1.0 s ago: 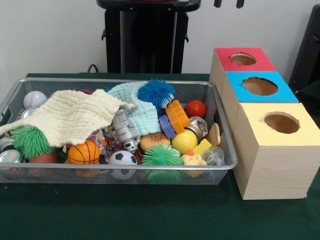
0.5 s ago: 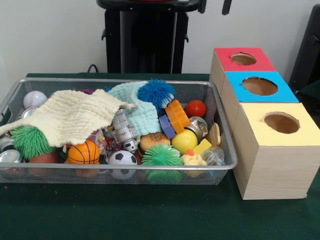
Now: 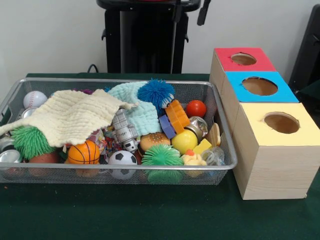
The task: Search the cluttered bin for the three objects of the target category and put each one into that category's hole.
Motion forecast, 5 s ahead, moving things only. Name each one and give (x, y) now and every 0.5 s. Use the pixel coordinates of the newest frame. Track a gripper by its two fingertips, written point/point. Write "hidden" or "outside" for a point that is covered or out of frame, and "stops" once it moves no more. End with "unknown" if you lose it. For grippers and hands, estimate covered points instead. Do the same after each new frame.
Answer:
gripper: (197, 24)/(178, 21) (186, 36)/(167, 32) (178, 47)/(158, 43) (176, 57)/(157, 54) (172, 70)/(154, 68) (190, 75)/(171, 74) (190, 76)/(172, 74) (183, 92)/(164, 91) (208, 104)/(189, 104) (233, 103)/(214, 104) (224, 104)/(206, 103)

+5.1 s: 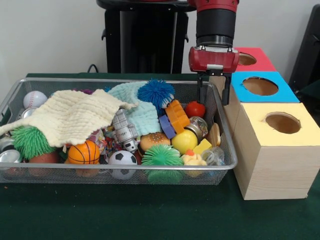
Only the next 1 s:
gripper: (221, 104)/(203, 103) (212, 105)/(194, 103) (205, 105)/(186, 103)

